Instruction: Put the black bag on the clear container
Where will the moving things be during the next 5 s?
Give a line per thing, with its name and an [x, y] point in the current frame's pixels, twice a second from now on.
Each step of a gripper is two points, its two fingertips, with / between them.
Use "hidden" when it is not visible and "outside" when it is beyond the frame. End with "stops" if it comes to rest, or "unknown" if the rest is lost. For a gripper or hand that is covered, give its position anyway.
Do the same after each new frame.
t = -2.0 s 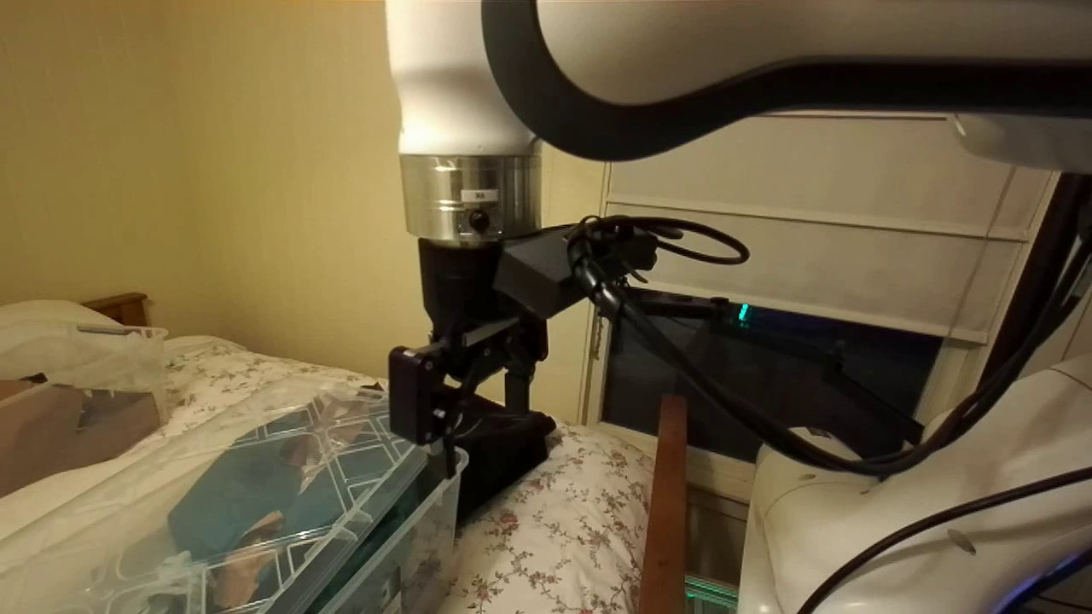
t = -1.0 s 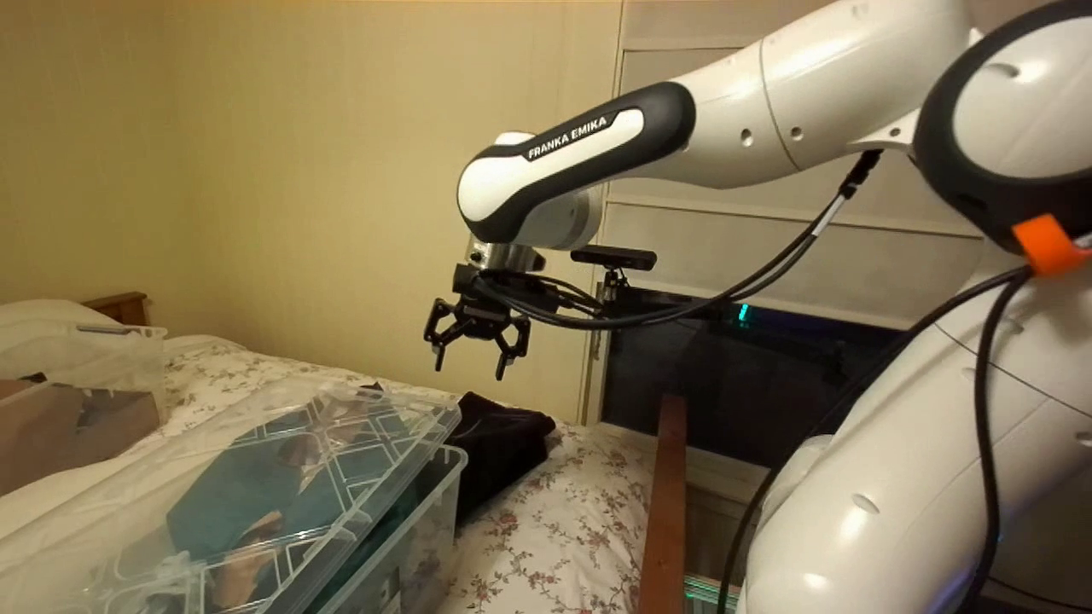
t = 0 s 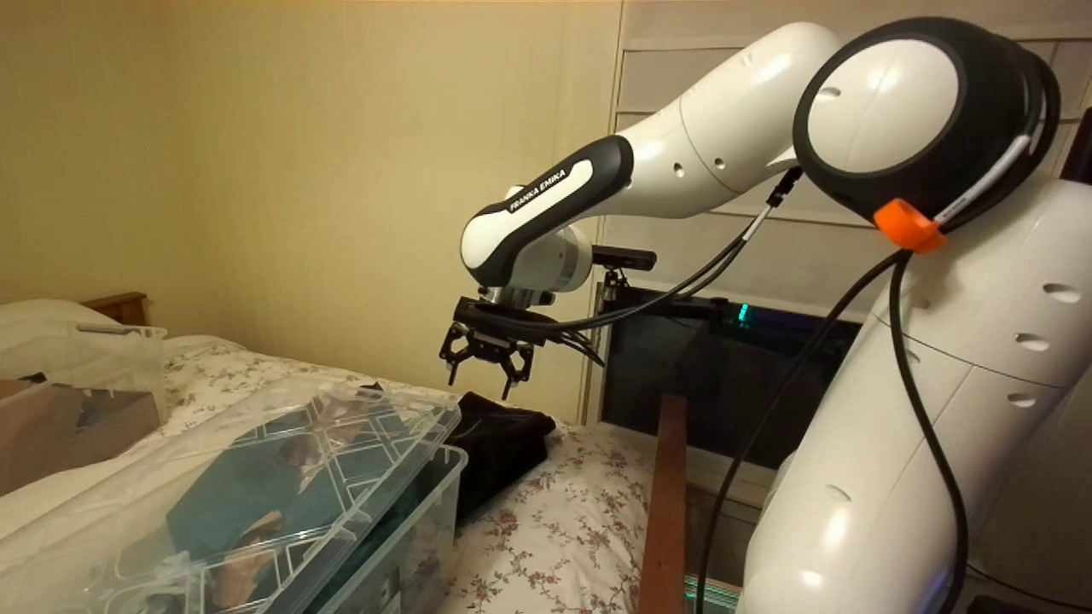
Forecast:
black tote bag: [464, 450] [464, 450] [464, 450] [464, 450] [464, 450] [480, 452] [507, 455] [550, 464] [564, 476] [561, 483] [560, 484]
gripper: [503, 397]/[455, 384] [500, 400]/[459, 383] [493, 414]/[458, 397] [493, 432]/[470, 421] [494, 443]/[487, 440] [496, 442]/[492, 440] [551, 435]/[547, 434] [627, 438]/[623, 437] [661, 454]/[656, 454] [620, 442]/[600, 441] [574, 411]/[534, 404]

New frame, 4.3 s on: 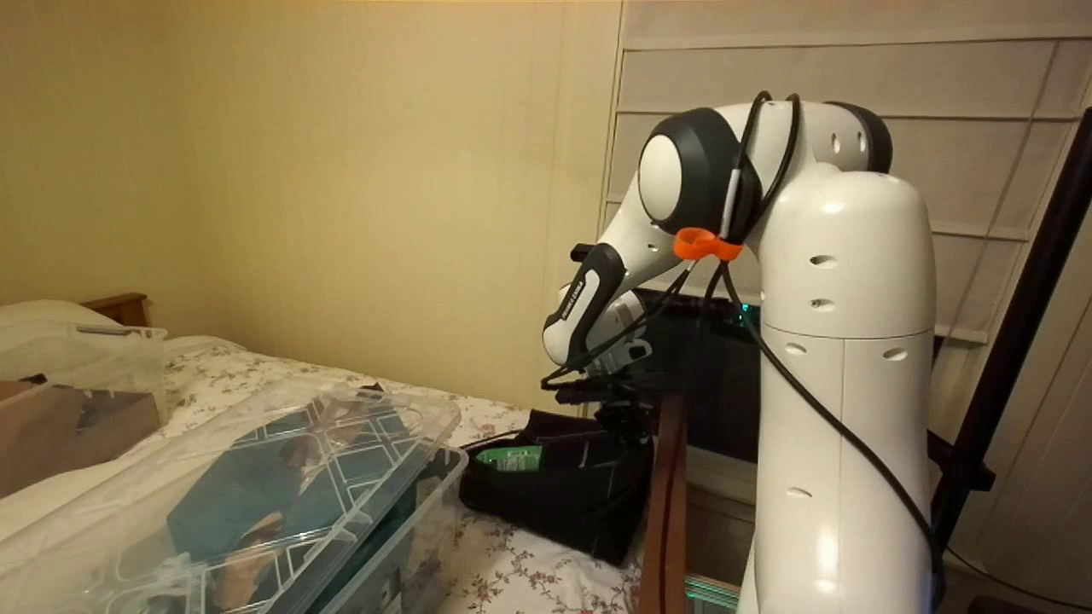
gripper: [646, 451]/[635, 451] [591, 427]/[558, 424] [555, 399]/[515, 387] [505, 409]/[464, 396] [492, 399]/[453, 392] [495, 402]/[456, 397] [466, 411]/[425, 411] [462, 387]/[428, 392] [459, 388]/[426, 394] [449, 404]/[417, 412] [447, 423]/[416, 433]

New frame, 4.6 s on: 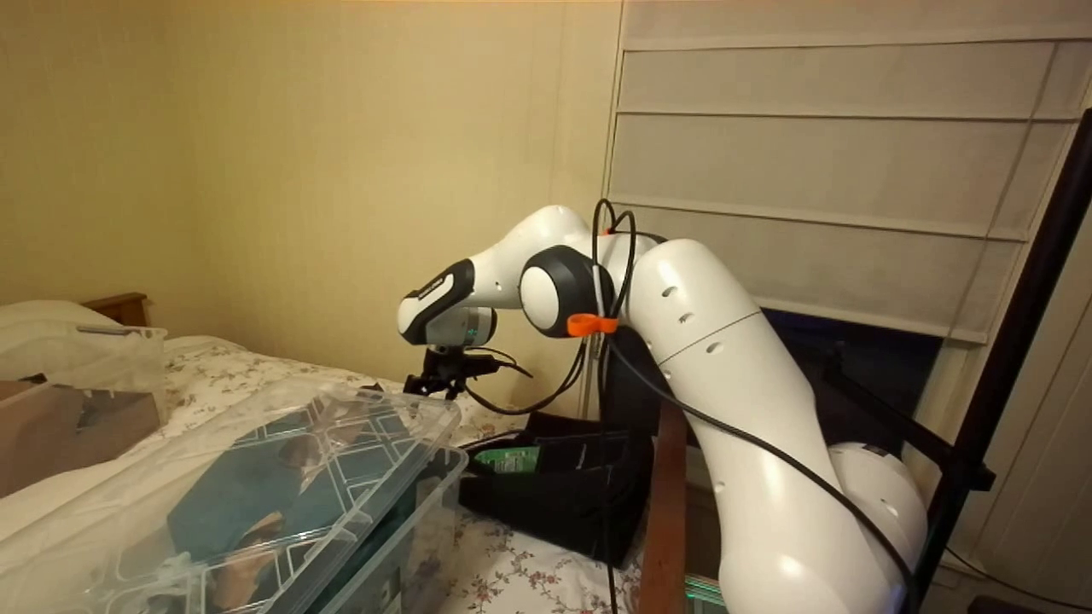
black tote bag: [560, 484] [560, 484] [560, 484] [560, 484] [560, 484] [559, 484] [557, 482] [548, 473] [514, 452] [480, 431] [441, 376]
gripper: [448, 407]/[416, 416] [447, 428]/[417, 439] [443, 450]/[421, 461] [428, 452]/[421, 455] [421, 441]/[421, 441] [415, 391]/[415, 391] [407, 344]/[407, 344] [390, 299]/[390, 299] [383, 273]/[383, 273] [384, 213]/[384, 213] [394, 78]/[394, 78]

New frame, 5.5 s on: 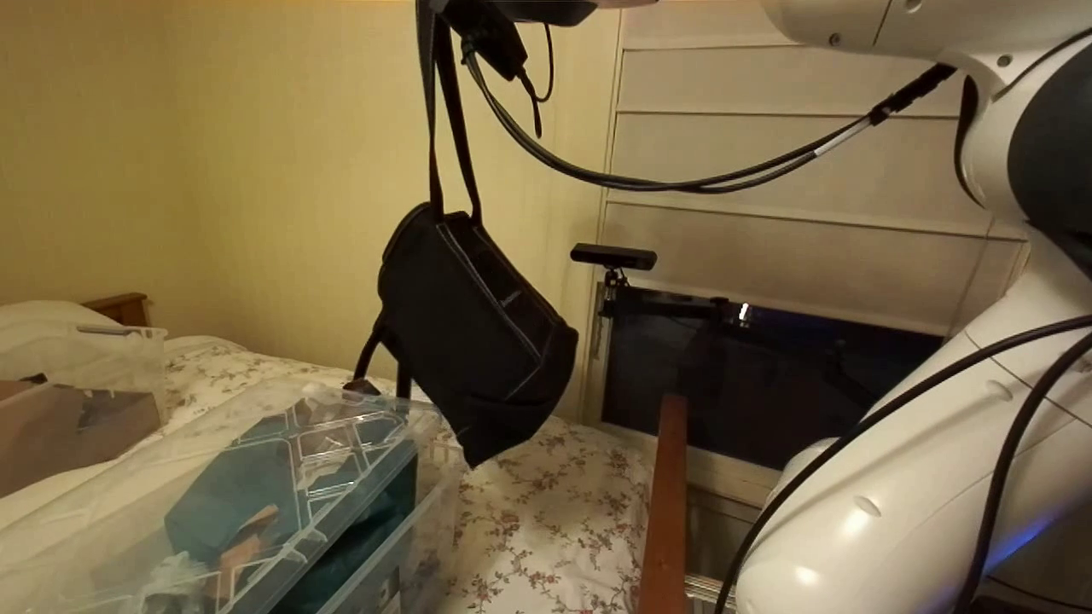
black tote bag: [473, 331] [492, 376] [447, 289] [334, 229] [119, 350] [135, 366] [141, 369] [145, 372] [147, 372] [158, 371] [180, 370]
gripper: outside outside outside outside outside outside outside [307, 121]/[307, 121] [323, 169]/[323, 169] [346, 234]/[346, 234] [372, 318]/[372, 318]

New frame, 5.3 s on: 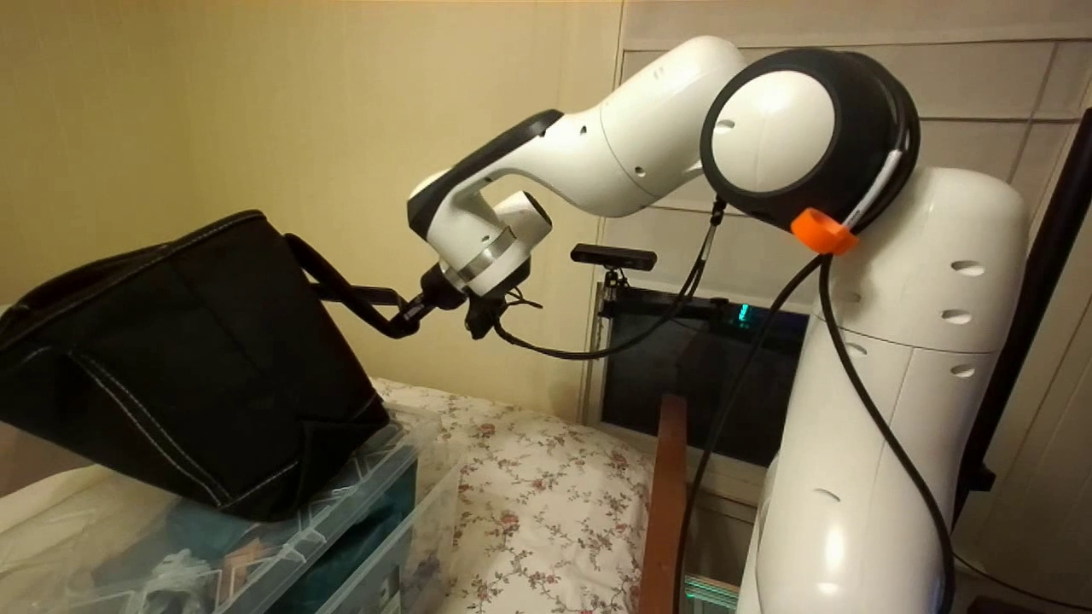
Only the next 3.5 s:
black tote bag: [198, 370] [199, 371] [145, 379] [124, 420] [103, 460] [89, 488] stops
gripper: [391, 332]/[391, 332] [406, 337]/[406, 337] [369, 288]/[350, 291] [386, 257]/[340, 244] [435, 253]/[391, 247] [388, 238]/[337, 221] [322, 225]/[265, 204] [326, 225]/[270, 205]

